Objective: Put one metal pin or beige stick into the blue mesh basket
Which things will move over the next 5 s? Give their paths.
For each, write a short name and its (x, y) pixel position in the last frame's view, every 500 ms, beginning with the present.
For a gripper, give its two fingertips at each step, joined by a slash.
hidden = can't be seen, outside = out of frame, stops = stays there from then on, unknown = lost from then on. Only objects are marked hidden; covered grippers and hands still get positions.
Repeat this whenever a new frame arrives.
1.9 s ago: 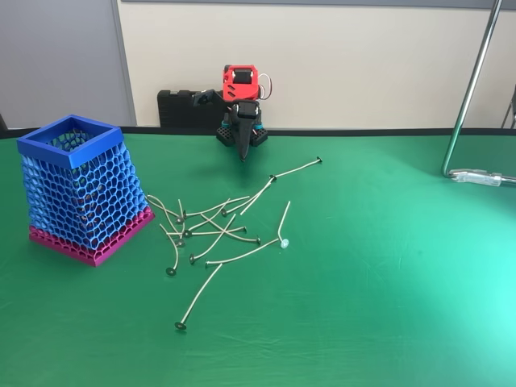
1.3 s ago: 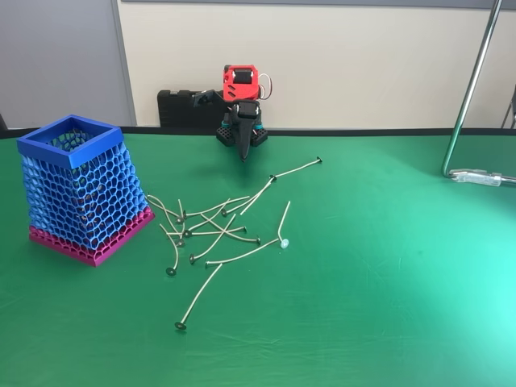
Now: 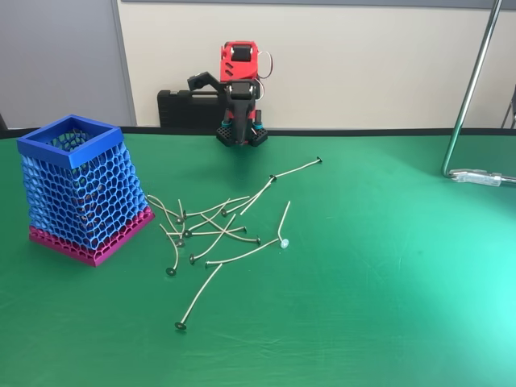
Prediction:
gripper: (241, 145)/(241, 145) (241, 139)/(241, 139) (234, 152)/(234, 152) (232, 166)/(232, 166) (226, 177)/(224, 178) (226, 188)/(221, 190) (225, 193)/(217, 197) (229, 202)/(220, 206) (229, 206)/(218, 211) (226, 208)/(216, 213) (226, 211)/(216, 215)

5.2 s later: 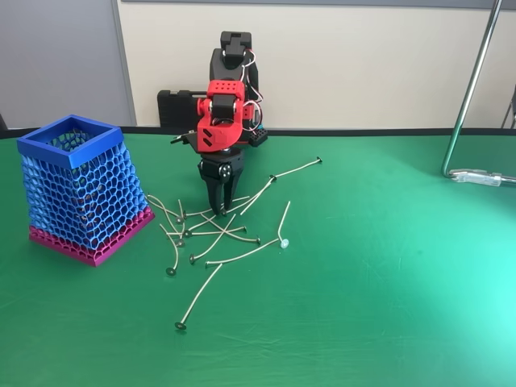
beige stick with metal base: (250, 199) (250, 200) (248, 196) (247, 191) (246, 184) (230, 154) (209, 119) (179, 93) (143, 73) (106, 53) (86, 59)
gripper: (226, 211)/(217, 215) (226, 213)/(221, 216) (226, 213)/(225, 213) (225, 210)/(225, 210) (224, 204)/(224, 204) (216, 178)/(216, 178) (191, 133)/(191, 133) (156, 75)/(156, 75) (121, 38)/(120, 38) (79, 18)/(78, 17) (56, 36)/(56, 36)

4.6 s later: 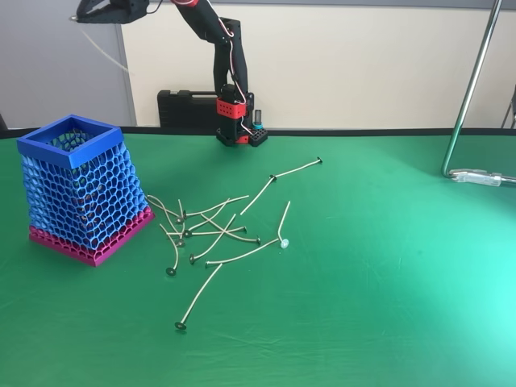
beige stick with metal base: (99, 49) (83, 62) (67, 75) (57, 91) (74, 120) (71, 129) stops
gripper: (73, 19)/(73, 18) (53, 41)/(53, 41) (33, 42)/(33, 42) (29, 62)/(29, 62) (37, 110)/(37, 110) (31, 108)/(26, 96) (35, 111)/(30, 100) (82, 91)/(79, 85) (169, 89)/(169, 89) (223, 124)/(223, 124) (233, 149)/(233, 149)

